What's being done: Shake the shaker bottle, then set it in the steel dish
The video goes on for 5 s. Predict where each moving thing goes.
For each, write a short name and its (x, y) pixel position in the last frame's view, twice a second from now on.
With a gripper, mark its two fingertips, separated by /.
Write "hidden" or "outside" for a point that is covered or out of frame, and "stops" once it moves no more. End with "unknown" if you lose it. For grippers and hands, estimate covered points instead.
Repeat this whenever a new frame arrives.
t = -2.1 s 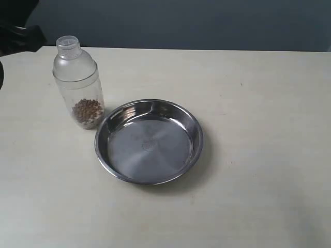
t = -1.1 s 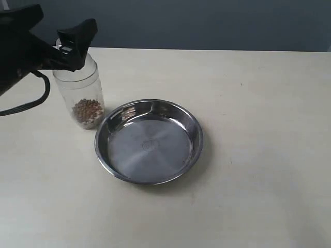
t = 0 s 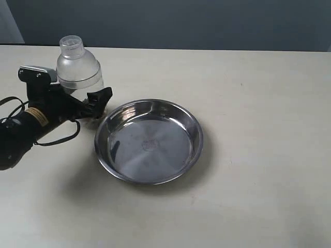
clear plastic shaker bottle: (81, 83) (83, 82) (85, 81) (82, 65) (118, 35) (135, 31) (140, 61) (141, 32) (142, 60) (143, 93) (143, 96)
robot's left gripper: (76, 79)/(110, 84) (83, 76)/(112, 82) (85, 76)/(113, 82) (83, 70)/(111, 76) outside (149, 7)/(187, 25) (140, 84)/(172, 104) (141, 33)/(179, 54) (149, 24)/(190, 47) (149, 64)/(187, 82) (146, 16)/(189, 39)

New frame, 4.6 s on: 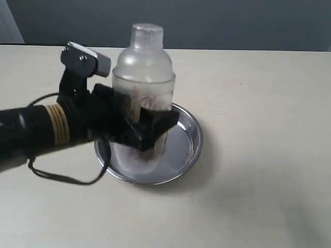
clear plastic shaker bottle: (143, 99) (145, 102) (150, 98) (148, 70) (150, 81) (153, 91) (123, 84) (150, 65) (162, 101) (153, 56) (147, 39)
robot's left gripper: (146, 85)/(182, 103) (151, 80)/(187, 100) (157, 41)/(198, 63) (149, 22)/(193, 48) (126, 73)/(164, 94) (146, 79)/(184, 108) (121, 78)/(161, 91) (145, 46)/(189, 66) (154, 86)/(192, 110) (152, 29)/(197, 51) (137, 66)/(178, 84)

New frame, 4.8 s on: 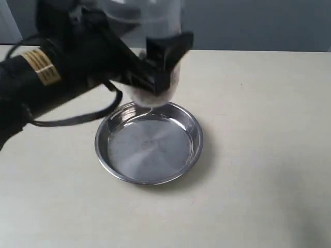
clear plastic shaker bottle: (148, 28) (145, 61) (143, 102) (151, 95) (153, 71) (153, 85) (153, 39) (150, 47) (155, 42) (157, 79) (156, 79)
robot's left gripper: (142, 19)/(190, 41) (147, 92)/(184, 112) (141, 63)/(180, 83) (149, 77)/(186, 96) (144, 86)/(180, 107) (147, 69)/(185, 91) (149, 19)/(194, 42) (145, 9)/(190, 31) (143, 17)/(187, 36) (154, 56)/(192, 75) (154, 67)/(191, 84)

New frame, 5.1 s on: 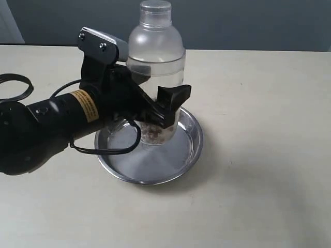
clear plastic shaker bottle: (156, 73) (162, 52) (165, 53) (160, 70) (152, 92) (147, 107) (148, 110) (153, 115) (149, 115) (143, 115) (141, 116)
robot's left gripper: (154, 67)/(190, 83) (156, 35)/(196, 53) (161, 43)/(200, 62) (152, 63)/(188, 85) (145, 82)/(179, 99) (141, 94)/(174, 109) (140, 97)/(173, 113) (148, 96)/(186, 119) (141, 82)/(181, 104) (137, 62)/(181, 84) (143, 37)/(191, 62)

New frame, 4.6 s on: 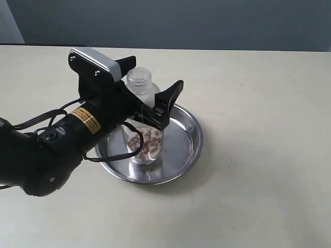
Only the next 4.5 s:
robot's left gripper: (135, 56)/(181, 79) (140, 34)/(188, 59) (120, 4)/(151, 19) outside outside outside outside outside outside outside

